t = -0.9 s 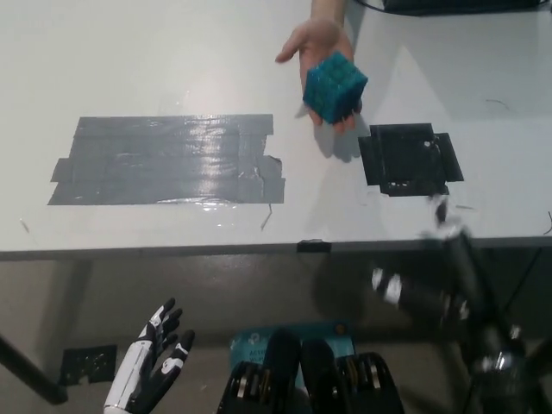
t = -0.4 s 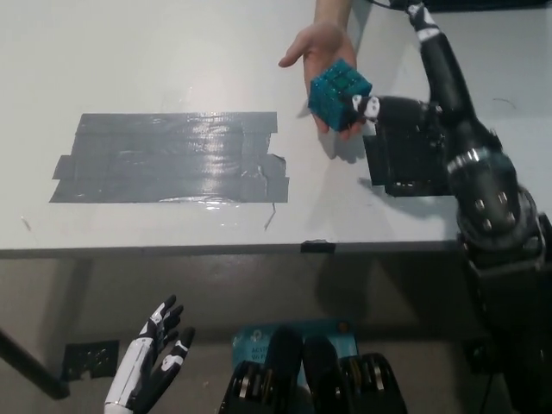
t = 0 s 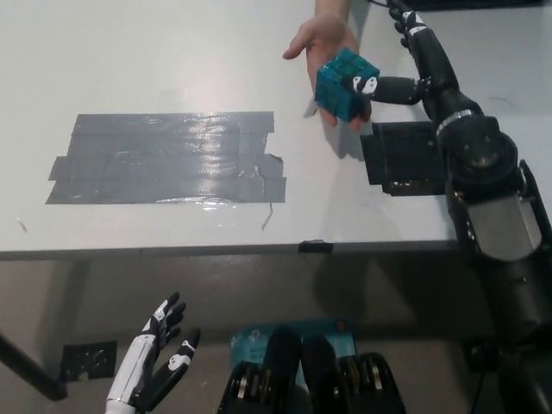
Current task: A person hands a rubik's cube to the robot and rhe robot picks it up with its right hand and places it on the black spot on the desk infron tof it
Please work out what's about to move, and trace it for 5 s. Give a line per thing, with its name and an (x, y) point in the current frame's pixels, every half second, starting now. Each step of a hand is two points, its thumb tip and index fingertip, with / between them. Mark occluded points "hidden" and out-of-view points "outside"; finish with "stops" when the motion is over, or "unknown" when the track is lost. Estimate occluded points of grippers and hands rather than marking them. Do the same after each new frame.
teal rubik's cube: (347, 85) (355, 90) (358, 64) (359, 70) (361, 74) (359, 78) (373, 85) (392, 36) (427, 23) (435, 138) (419, 134)
human hand: (285, 57)/(332, 125) (298, 71)/(347, 126) (298, 41)/(350, 106) (302, 48)/(352, 113) (306, 55)/(355, 115) (307, 54)/(351, 114) (322, 61)/(354, 116) (323, 16)/(348, 100) outside outside outside
left robot hand: (197, 329)/(178, 293) (201, 324)/(182, 286) (201, 321)/(182, 283) (201, 320)/(183, 282) (203, 314)/(185, 276) (205, 309)/(187, 272) (206, 305)/(187, 267) (207, 304)/(188, 265) (204, 304)/(185, 264) (204, 302)/(185, 260) (204, 302)/(190, 260)
right robot hand: (342, 82)/(388, 0) (334, 85)/(378, 9) (333, 41)/(379, 0) (340, 69)/(388, 2) (339, 90)/(379, 12) (336, 112)/(366, 29) (351, 121)/(381, 55) (363, 69)/(406, 9) (397, 54)/(455, 0) (411, 169)/(447, 116) (413, 133)/(446, 53)

